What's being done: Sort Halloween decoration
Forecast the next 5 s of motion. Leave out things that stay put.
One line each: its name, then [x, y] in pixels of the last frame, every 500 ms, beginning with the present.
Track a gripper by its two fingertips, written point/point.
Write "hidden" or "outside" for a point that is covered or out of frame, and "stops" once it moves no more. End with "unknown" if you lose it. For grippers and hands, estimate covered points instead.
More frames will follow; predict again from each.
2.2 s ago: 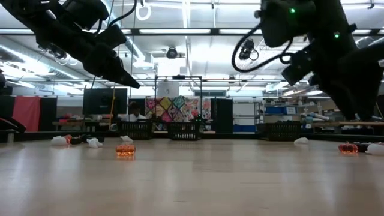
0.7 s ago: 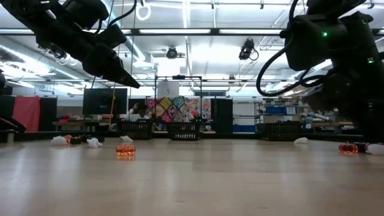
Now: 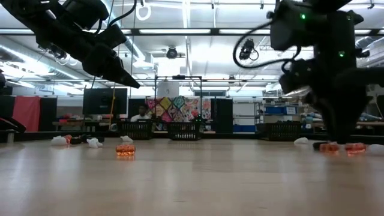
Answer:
white ghost figure: [342, 147] [332, 146] [332, 146] hidden hidden hidden hidden [239, 110] hidden hidden hidden
black Halloween figure: [323, 146] [307, 145] stops
black Halloween figure: [329, 145] [314, 145] stops
robot's right gripper: [342, 143]/[336, 142] [306, 126]/[303, 126] [336, 133]/[330, 136] [337, 156]/[325, 153] [332, 150]/[326, 149] [323, 140]/[319, 140] [288, 118]/[285, 119] [231, 110]/[231, 111] [188, 107]/[191, 107] [180, 115]/[183, 115] [174, 102]/[178, 102]

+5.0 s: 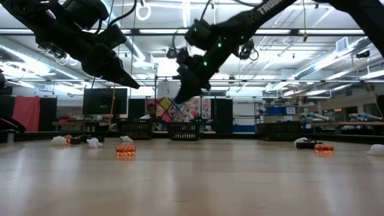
robot's left gripper: [138, 87]/[138, 87] [138, 86]/[138, 86] [140, 83]/[140, 83] [140, 84]/[140, 84] [140, 83]/[140, 83] [140, 83]/[140, 83] [142, 81]/[142, 81] [140, 84]/[140, 84] [127, 68]/[128, 69] [125, 65]/[126, 65] [128, 59]/[128, 59]
robot's right gripper: [174, 102]/[178, 102] [145, 89]/[147, 92] [127, 89]/[130, 96] [104, 132]/[103, 134] [119, 153]/[113, 150] [123, 156]/[119, 154] [129, 141]/[128, 140] [127, 116]/[129, 116] [124, 90]/[128, 90] [127, 71]/[131, 72] [128, 88]/[133, 89]

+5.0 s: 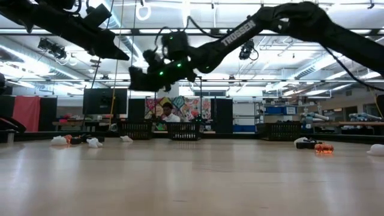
robot's left gripper: [128, 59]/[128, 59] [127, 61]/[128, 61] [127, 61]/[128, 61] [126, 65]/[126, 65] [125, 71]/[125, 70] [126, 86]/[124, 86] [133, 102]/[131, 102] [148, 108]/[141, 108] [140, 117]/[132, 117] [141, 119]/[134, 119] [139, 120]/[132, 121]
robot's right gripper: [128, 88]/[133, 89] [135, 112]/[140, 114] [133, 115]/[139, 116] [129, 103]/[136, 105] [152, 105]/[156, 105] [176, 96]/[179, 94] [210, 94]/[211, 94] [231, 88]/[230, 90] [238, 100]/[238, 102] [262, 117]/[261, 118] [261, 111]/[260, 112]

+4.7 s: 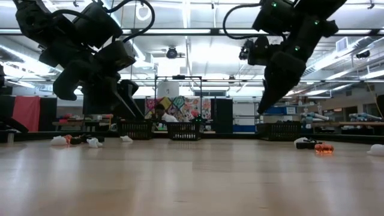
black Halloween figure: [313, 143] [313, 143] [313, 143] [313, 143] [312, 143] [311, 143] [309, 142] [298, 132] [280, 116] [275, 114] hidden
robot's left gripper: [140, 119]/[134, 120] [140, 119]/[133, 120] [145, 116]/[138, 118] stops
robot's right gripper: [260, 111]/[260, 113] [265, 113]/[265, 115] [292, 118]/[293, 121] [337, 108]/[334, 111] [326, 130]/[323, 128] [313, 142]/[311, 140] [312, 146]/[311, 146] [282, 126]/[282, 126] [271, 111]/[272, 110] [272, 117]/[275, 117] [260, 111]/[264, 111]

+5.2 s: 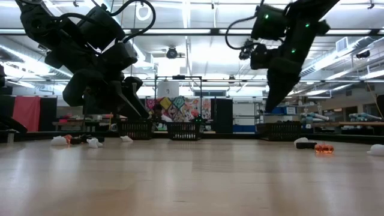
black Halloween figure: [307, 145] [307, 145] [307, 145] [307, 145] [305, 143] [299, 131] [293, 120] [286, 108] [278, 113] hidden hidden
robot's right gripper: [268, 111]/[268, 112] [302, 127]/[299, 128] [304, 136]/[302, 135] [307, 139]/[304, 137] [313, 154]/[309, 151] [310, 149]/[308, 148] [303, 135]/[301, 134] [286, 109]/[286, 108] [278, 112]/[279, 111] [277, 123]/[281, 120] [278, 107]/[285, 105]

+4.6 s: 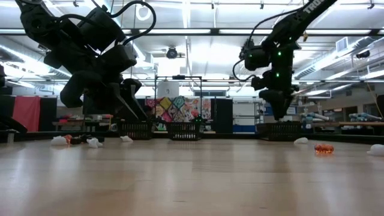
white ghost figure: [301, 141] [301, 141] [301, 141] [301, 141] [301, 141] [296, 141] [272, 140] [247, 138] [237, 138] stops
robot's right gripper: [277, 120]/[281, 118] [282, 113]/[290, 112] [289, 116]/[298, 115] [294, 130]/[307, 127] [300, 136]/[312, 132] [296, 142]/[306, 138] [287, 145]/[292, 143] [272, 138]/[273, 138] [223, 124]/[226, 123] [228, 116]/[235, 117] [231, 132]/[238, 132]

